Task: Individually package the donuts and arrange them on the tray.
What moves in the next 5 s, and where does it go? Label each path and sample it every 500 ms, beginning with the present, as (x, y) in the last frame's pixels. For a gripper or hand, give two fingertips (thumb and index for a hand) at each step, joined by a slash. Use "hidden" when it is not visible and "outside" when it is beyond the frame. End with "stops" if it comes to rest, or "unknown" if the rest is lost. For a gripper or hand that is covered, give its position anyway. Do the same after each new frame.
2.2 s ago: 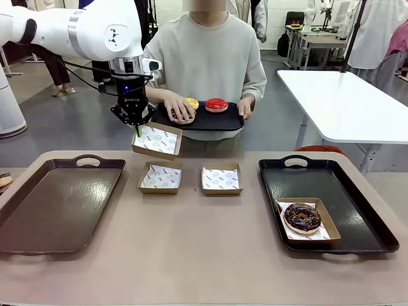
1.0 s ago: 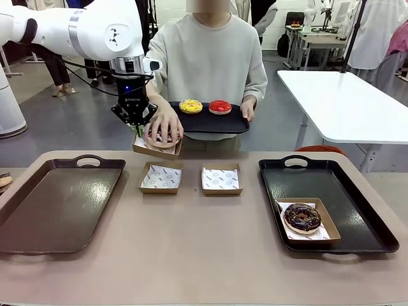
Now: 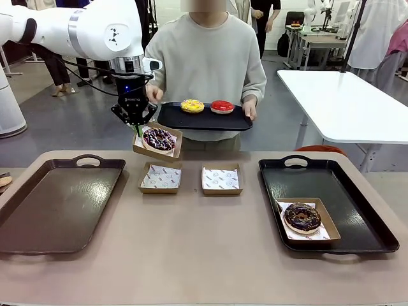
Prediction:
paper-lined cardboard box: (157, 142) (157, 141) (141, 137) (99, 144) (65, 171) (52, 185) (50, 190) (50, 190) (53, 197) (56, 205) (56, 211)
chocolate donut with white drizzle: (159, 140) (159, 140) (144, 136) (106, 144) (73, 171) (58, 186) (57, 191) (56, 191) (60, 198) (63, 206) (63, 212)
red glazed donut: (222, 107) (216, 108) (213, 109) (217, 107) (221, 107) (220, 105) stops
yellow sprinkled donut: (193, 106) (186, 108) (183, 109) (187, 107) (192, 106) stops
small dark navy serving tray: (205, 117) (198, 118) (195, 118) (200, 116) stops
hand on the left: (159, 98)/(155, 103) (156, 103)/(151, 110) (154, 108)/(149, 115) (155, 110)/(151, 117) (160, 109)/(157, 118) stops
hand on the right: (247, 115)/(251, 120) (241, 116)/(245, 121) (237, 116)/(242, 121) (241, 114)/(246, 120) (246, 114)/(249, 119) (245, 113)/(248, 118) (243, 111)/(246, 117) stops
robot's left gripper: (140, 136)/(140, 136) (140, 136)/(140, 136) (131, 128)/(131, 128) (79, 140)/(79, 140) (48, 168)/(48, 168) (31, 181)/(30, 181) (31, 184)/(31, 184) (31, 183)/(30, 184) (35, 190)/(34, 190) (39, 197)/(38, 197) (38, 205)/(37, 205)
robot's right gripper: outside outside (403, 148)/(406, 118) (321, 111)/(307, 86) (282, 127)/(259, 114) (268, 142)/(243, 134) (269, 142)/(244, 133) (268, 143)/(243, 134) (269, 145)/(243, 140) (255, 156)/(229, 154) (249, 168)/(223, 167)

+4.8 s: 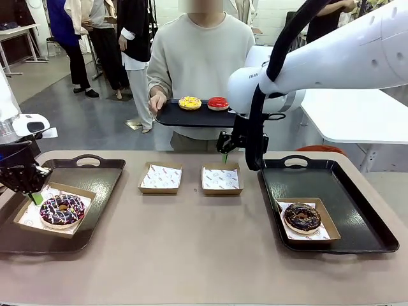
paper-lined cardboard box: (55, 210) (57, 212) (59, 213) (61, 215) (63, 217) (64, 219) (64, 221) stops
paper-lined cardboard box: (222, 179) (222, 179) (222, 179) (222, 179) (222, 179) (222, 179) (222, 179) (222, 179) (222, 179) (224, 175) (228, 155)
chocolate donut with white drizzle: (62, 211) (64, 214) (66, 215) (68, 217) (70, 219) (71, 220) (71, 222) stops
robot's left gripper: (38, 203)/(38, 203) (40, 207)/(39, 207) (41, 206)/(41, 206) (43, 207)/(43, 207) (48, 210)/(48, 210) (49, 213)/(48, 213) (56, 214)/(42, 214) (60, 213)/(40, 213) (63, 211)/(35, 212) (65, 210)/(34, 212) (53, 177)/(33, 195)
robot's right gripper: (250, 164)/(224, 163) (252, 175)/(225, 174) (254, 178)/(228, 176) (256, 182)/(229, 180) (256, 184)/(230, 182) (257, 185)/(231, 183) (250, 188)/(237, 187) (243, 187)/(241, 187) (241, 188)/(241, 188) (241, 186)/(240, 186) (244, 167)/(243, 167)

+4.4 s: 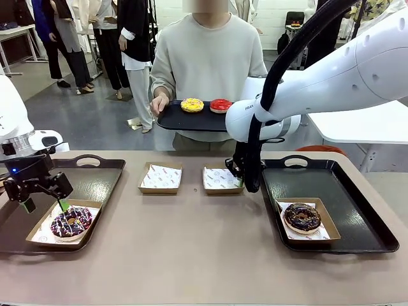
paper-lined cardboard box: (223, 178) (227, 159) (232, 140) (232, 133) stops
red glazed donut: (221, 106) (220, 105) (220, 105) (219, 105) (218, 106) (215, 100) (216, 100) (222, 114) (228, 127) (231, 133) (231, 133)
yellow sprinkled donut: (193, 105) (191, 105) (190, 105) (189, 106) (188, 106) (188, 107) (188, 107) (186, 107) (185, 107) (181, 108) (175, 109)
small dark navy serving tray: (204, 116) (203, 116) (202, 115) (201, 116) (200, 117) (199, 117) (199, 117) (198, 117) (197, 117) (192, 117) (186, 119)
hand on the left: (161, 110)/(159, 117) (161, 109)/(157, 117) (161, 108)/(156, 116) (185, 102)/(189, 104) (216, 100)/(229, 101) (217, 98)/(230, 101) (210, 95)/(223, 98) (198, 97)/(212, 98) (185, 98)/(200, 98) (158, 107)/(162, 105) (144, 115)/(140, 119)
hand on the right: (245, 113)/(249, 119) (245, 113)/(249, 118) (244, 112)/(249, 118) (243, 113)/(248, 119) (242, 113)/(246, 119) (242, 113)/(246, 119) (241, 113)/(246, 119) (240, 113)/(245, 119) (239, 112)/(244, 119) (235, 113)/(240, 119) (229, 117)/(234, 122)
robot's left gripper: (65, 210)/(34, 211) (62, 188)/(38, 201) (7, 153)/(3, 184) outside outside stops
robot's right gripper: (241, 186)/(240, 186) (241, 173)/(241, 173) (254, 143)/(253, 143) (254, 138)/(254, 138) stops

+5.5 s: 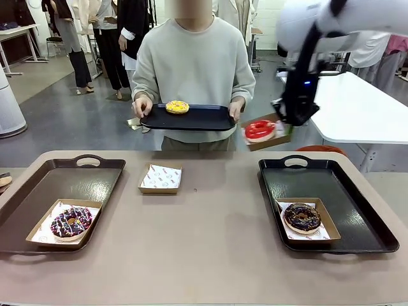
paper-lined cardboard box: (266, 131) (299, 143) (300, 159) (299, 159) (299, 158) (299, 158) (299, 158) (299, 158) (299, 160) (300, 163) (294, 167)
red glazed donut: (260, 131) (292, 142) (293, 158) (292, 158) (293, 157) (293, 157) (293, 157) (293, 157) (293, 159) (294, 163) (289, 166)
yellow sprinkled donut: (177, 107) (184, 104) (187, 103) (190, 103) stops
small dark navy serving tray: (188, 117) (194, 115) (198, 114) (200, 114) stops
hand on the left: (146, 113)/(142, 118) (153, 110)/(148, 115) (157, 108)/(152, 113) (160, 108)/(155, 113) stops
hand on the right: (231, 115)/(236, 121) (237, 114)/(241, 120) (241, 113)/(244, 119) (243, 114)/(246, 120) stops
robot's left gripper: outside (65, 117)/(41, 140) (115, 140)/(87, 151) (138, 162)/(110, 164) (155, 163)/(128, 164) (157, 168)/(132, 168) (158, 167)/(132, 168) (158, 167)/(132, 168) (156, 173)/(130, 173) (156, 171)/(130, 170) (156, 175)/(131, 174)
robot's right gripper: (286, 136)/(285, 136) (328, 149)/(327, 149) (321, 169)/(320, 168) (320, 167)/(320, 167) (320, 167)/(320, 167) (320, 167)/(320, 167) (320, 167)/(320, 167) (320, 167)/(320, 167) (322, 169)/(321, 169) (322, 171)/(321, 171) (316, 174)/(315, 174)

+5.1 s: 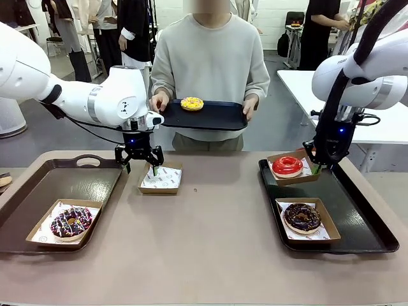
paper-lined cardboard box: (293, 168) (290, 171) (290, 173) (290, 176) (290, 177) stops
paper-lined cardboard box: (161, 178) (161, 178) (161, 178) (161, 178) (161, 178) (160, 178) (158, 178) (158, 177) (159, 169) (159, 136) (165, 123)
red glazed donut: (288, 167) (285, 171) (285, 172) (285, 175) stops
hand on the left: (162, 109)/(157, 113) (161, 109)/(157, 113) (161, 110)/(157, 114) (162, 110)/(157, 114) (163, 110)/(158, 115) (163, 110)/(158, 115) (164, 109)/(159, 114) (164, 109)/(159, 114) (164, 107)/(159, 112) (166, 106)/(159, 111) (186, 96)/(196, 91)
robot's left gripper: (155, 175)/(130, 174) (154, 175)/(129, 174) (154, 176)/(129, 175) (154, 178)/(129, 176) (152, 179)/(132, 178) (145, 183)/(139, 183) (144, 182)/(140, 182) (143, 180)/(142, 180) (142, 168)/(142, 168) (142, 138)/(142, 138) (148, 124)/(147, 124)
robot's right gripper: (315, 175)/(314, 175) (312, 178)/(311, 178) (312, 179)/(312, 179) (311, 183)/(310, 183) (315, 183)/(305, 182) (320, 182)/(301, 180) (325, 179)/(298, 176) (329, 173)/(301, 169) (324, 155)/(306, 140) outside outside

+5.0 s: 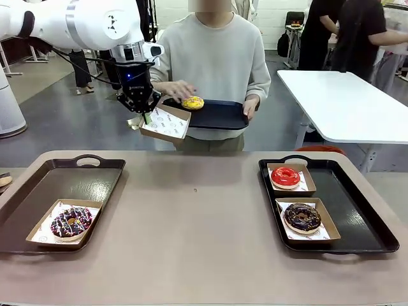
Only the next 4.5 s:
paper-lined cardboard box: (165, 123) (167, 124) (167, 124) (167, 124) (167, 125) (167, 125) (165, 125) (147, 127) (109, 149) (78, 166)
yellow sprinkled donut: (193, 103) (193, 103) (189, 89) (185, 96) (176, 116) (173, 124) (170, 124) (153, 128) (115, 151) (85, 169)
small dark navy serving tray: (203, 114) (203, 115) (202, 113) (201, 115) (200, 116) (197, 117) (194, 120) (197, 120) (218, 116) (235, 113)
hand on the left: (186, 96)/(196, 91) (196, 102)/(205, 105) (191, 88)/(203, 90) (187, 94)/(201, 95) (190, 107)/(190, 110) (171, 97)/(176, 98) (156, 107)/(151, 115) (161, 107)/(154, 114) (182, 110)/(176, 117) (198, 113)/(194, 119)
hand on the right: (245, 113)/(249, 120) (245, 114)/(249, 120) (244, 113)/(247, 119) (243, 113)/(247, 119) (242, 114)/(245, 120) (240, 115)/(243, 121) (236, 118)/(240, 124) (238, 118)/(242, 124) (252, 109)/(259, 114) (263, 102)/(272, 107)
robot's left gripper: (148, 124)/(147, 124) (150, 123)/(150, 123) (150, 124)/(150, 124) (150, 124)/(150, 124) (150, 124)/(150, 124) (150, 124)/(150, 124) (150, 124)/(150, 124) (125, 121)/(124, 121) (69, 146)/(69, 146) (60, 170)/(60, 170)

